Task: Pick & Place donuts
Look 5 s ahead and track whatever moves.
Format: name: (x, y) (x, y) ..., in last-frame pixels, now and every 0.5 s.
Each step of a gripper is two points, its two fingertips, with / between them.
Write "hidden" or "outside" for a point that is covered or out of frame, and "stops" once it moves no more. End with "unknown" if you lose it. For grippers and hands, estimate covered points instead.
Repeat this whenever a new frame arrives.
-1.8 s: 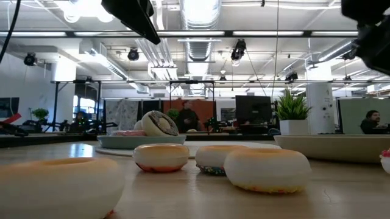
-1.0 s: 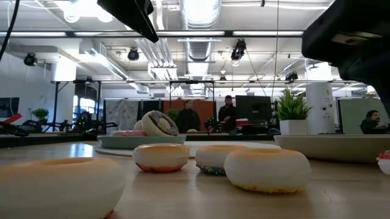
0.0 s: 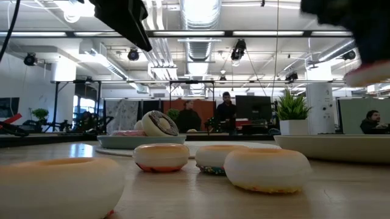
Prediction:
red frosted donut: (161, 158) (161, 158) (161, 158) (161, 158) (161, 157) (163, 156) (170, 143) (198, 78) (226, 13) (252, 6) (271, 4)
robot's left gripper: (148, 47)/(144, 46) (141, 59)/(139, 57) (142, 57)/(138, 52) (103, 82)/(78, 84) (166, 135)/(152, 146) (163, 123)/(156, 129) (161, 140)/(154, 146) (164, 157)/(164, 158) (220, 3)/(220, 3) outside outside
robot's right gripper: (374, 77)/(375, 77) (325, 128)/(330, 128) (286, 97)/(301, 102) (311, 76)/(315, 81) (333, 67)/(333, 75) (348, 64)/(347, 73) (347, 65)/(346, 74) (345, 64)/(345, 73) outside/(314, 15) outside outside/(271, 4)

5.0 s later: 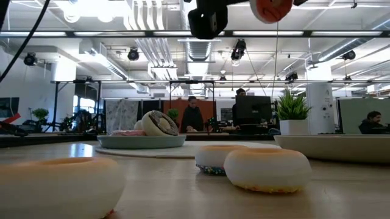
red frosted donut: (271, 4) (270, 10) (320, 56) (367, 113) (369, 131) (364, 139) hidden hidden hidden hidden hidden
blue sprinkled donut: (223, 160) (223, 160) (223, 160) (223, 160) (223, 160) (223, 160) (223, 160) (223, 160) (227, 160) (218, 136) (222, 86)
robot's left gripper: outside outside (257, 24)/(263, 10) (235, 42)/(243, 24) (233, 37)/(241, 18) (232, 38)/(241, 19) (202, 54)/(204, 38) (199, 110)/(184, 117) (213, 134)/(202, 144) (213, 163)/(210, 168) outside
robot's right gripper: outside/(271, 4) (278, 2)/(269, 10) (298, 26)/(298, 26) outside (371, 129)/(372, 130) (366, 136)/(371, 138) (356, 109)/(354, 111) (342, 88)/(333, 90) (332, 80)/(326, 84) (330, 79)/(325, 84) (288, 11)/(272, 26)

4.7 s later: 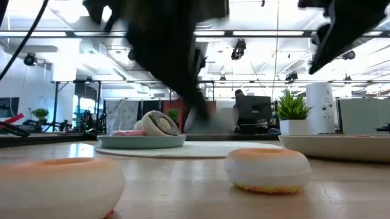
blue sprinkled donut: (210, 119) (231, 64) (251, 9) hidden hidden hidden hidden hidden hidden hidden hidden
white drizzled donut: (52, 191) (52, 191) (52, 191) (52, 191) (52, 191) (52, 191) (52, 191) (50, 190) (46, 189) (116, 142) (214, 40)
robot's left gripper: (206, 120)/(206, 120) outside outside outside (223, 55)/(231, 46) (207, 62)/(213, 50) (161, 82)/(155, 69) (77, 31)/outside (48, 203)/outside (116, 101)/(116, 101) outside
robot's right gripper: (319, 66)/(312, 74) outside/(260, 9) (271, 10)/(259, 20) (262, 8)/(258, 12) (346, 87)/(346, 87) outside outside (343, 96)/(335, 98) (338, 92)/(331, 93) (321, 65)/(309, 72) outside

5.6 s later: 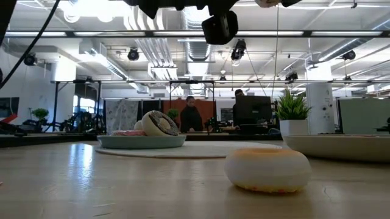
white drizzled donut: (269, 0) (275, 5) (354, 73) (385, 111) hidden hidden hidden hidden hidden hidden hidden
robot's left gripper: outside outside (236, 46)/(247, 34) (226, 48)/(237, 32) (206, 49)/(215, 33) (204, 51)/(213, 35) (203, 50)/(212, 34) (244, 6)/outside outside outside outside
robot's right gripper: outside (279, 2)/(273, 9) (357, 70)/(355, 73) outside (375, 84)/(359, 100) outside/(381, 146) outside (276, 11)/(276, 11) outside outside outside

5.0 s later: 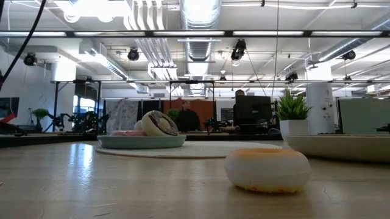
white drizzled donut: hidden hidden hidden (275, 5) (272, 6) (270, 8) (269, 8) (269, 7) (291, 30) (329, 68) (342, 108)
robot's left gripper: outside outside outside outside outside (259, 2)/outside outside (259, 5)/(259, 4) (280, 20)/(280, 20) (310, 81)/(310, 81) (339, 94)/(340, 94)
robot's right gripper: outside outside outside (275, 8)/(275, 8) (271, 9)/(271, 9) (269, 13)/(269, 13) (265, 18)/(265, 18) (256, 9)/(263, 27) (284, 12)/(289, 27) (286, 7)/(290, 21) (289, 1)/(293, 15)

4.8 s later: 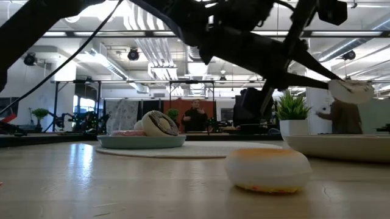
white drizzled donut: (351, 91) (329, 133) (312, 137) hidden hidden hidden hidden hidden hidden hidden hidden
yellow frosted donut: (268, 170) (268, 170) (268, 170) (268, 170) (268, 170) (268, 170) (268, 170) (269, 169) (272, 166) (275, 162) (262, 46)
robot's left gripper: (337, 84)/(337, 83) (316, 124)/(316, 123) (302, 132)/(304, 131) (290, 128)/(306, 119) (275, 69)/(285, 66) (243, 70)/(245, 73) (228, 59)/(225, 57) (233, 129)/(223, 153) (257, 144)/(244, 177) (264, 155)/(263, 161) (255, 86)/(255, 86)
robot's right gripper: (288, 2)/(292, 16) (290, 1)/(293, 16) (290, 2)/(293, 16) (291, 5)/(295, 19) (292, 4)/(295, 18) (295, 13)/(296, 26) (300, 16)/(301, 29) (285, 23)/(289, 36) (283, 22)/(288, 35) (283, 22)/(288, 35) outside/(298, 2)

